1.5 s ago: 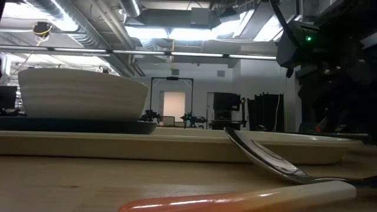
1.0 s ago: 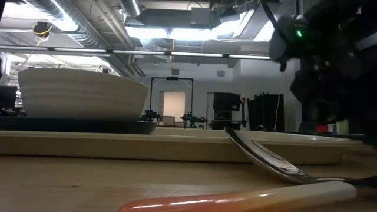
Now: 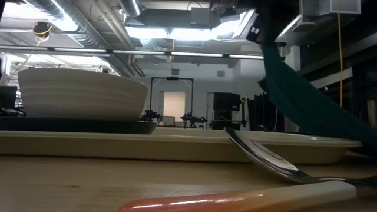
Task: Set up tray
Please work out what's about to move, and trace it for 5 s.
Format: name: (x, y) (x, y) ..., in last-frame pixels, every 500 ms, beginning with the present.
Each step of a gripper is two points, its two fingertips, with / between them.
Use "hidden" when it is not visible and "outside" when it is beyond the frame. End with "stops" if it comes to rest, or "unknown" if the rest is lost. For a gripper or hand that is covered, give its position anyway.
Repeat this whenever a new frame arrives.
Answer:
teal cloth napkin: (312, 106) (292, 69) (272, 32) (320, 23) (275, 80) (257, 102) (247, 117) (249, 129) (248, 131) (245, 130) (244, 130)
robot's right gripper: (265, 44)/(265, 44) (251, 21)/(251, 21) outside outside outside (260, 47)/(260, 47) (241, 91)/(241, 91) (242, 118)/(242, 118) (226, 118)/(226, 118) (221, 115)/(221, 115) (220, 114)/(220, 114)

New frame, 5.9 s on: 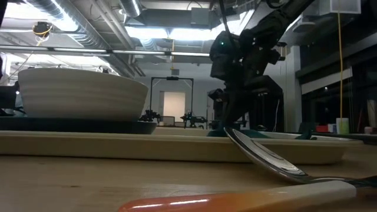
robot's left gripper: (151, 0)/outside (151, 0)/outside (151, 0)/outside (151, 0)/outside (151, 0)/outside (151, 0)/outside (151, 0)/outside (152, 0)/outside outside outside outside
robot's right gripper: (221, 127)/(221, 127) (212, 119)/(212, 119) (214, 121)/(213, 121) (213, 121)/(212, 121) (214, 121)/(211, 121) (213, 121)/(209, 120) (205, 96)/(206, 93) (243, 10)/(242, 20) outside outside outside

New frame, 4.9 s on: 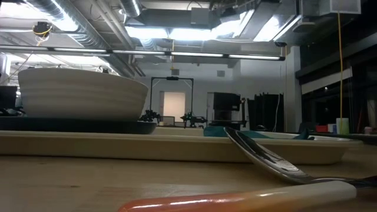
knife with orange handle: (271, 198) (271, 198) (271, 198) (271, 198) (271, 198) (271, 198) (272, 199) (277, 203) (279, 204) (277, 202) (272, 185)
robot's left gripper: outside (265, 29)/outside (269, 140)/(319, 118) (268, 163)/(312, 157) outside outside outside outside outside outside (324, 193)/(332, 195)

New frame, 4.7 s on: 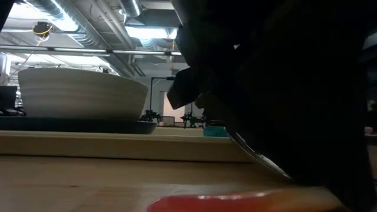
knife with orange handle: (277, 201) (269, 175) (269, 138) (267, 61) (262, 47) (259, 43) (256, 39) (261, 45) (298, 88) (335, 131) (353, 157)
robot's left gripper: (326, 206)/(334, 209) (324, 167)/(331, 168) (326, 127)/(333, 126) (298, 61)/(303, 59) (299, 56)/(305, 53) (292, 27)/(297, 24) (281, 22)/(285, 20) (271, 40)/(274, 39) (267, 45)/(269, 44) (269, 44)/(269, 44) (213, 7)/(213, 7)

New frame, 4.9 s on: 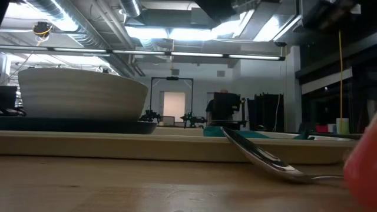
knife with orange handle: (365, 165) (302, 123) (239, 81) (229, 26) (230, 13) (229, 11) (229, 11) (239, 18) (266, 36) (281, 61) (276, 96)
robot's left gripper: (219, 18)/(220, 18) outside outside outside (212, 11)/(221, 0) (202, 29)/(206, 26) (207, 27)/(207, 26) (205, 21)/(206, 21) (288, 21)/(289, 20) (277, 82)/(278, 81) (278, 119)/(279, 118)
robot's right gripper: outside (336, 31)/(336, 31) (282, 38)/(282, 38) (273, 9)/(273, 9) (277, 0)/(277, 0) outside outside/(275, 0) outside outside outside outside

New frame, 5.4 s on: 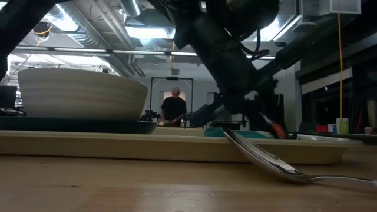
knife with orange handle: (272, 124) (276, 123) (280, 112) (270, 124) (272, 130) (275, 131) (278, 131) (279, 129) stops
robot's left gripper: (284, 138)/(285, 137) (292, 133)/(293, 132) (287, 123)/(288, 123) (274, 138)/(275, 138) (282, 145)/(283, 144) (283, 142)/(284, 142) (284, 143)/(286, 141) (285, 140)/(286, 139) (285, 138)/(286, 137) (281, 140)/(282, 139) (282, 139)/(285, 137)

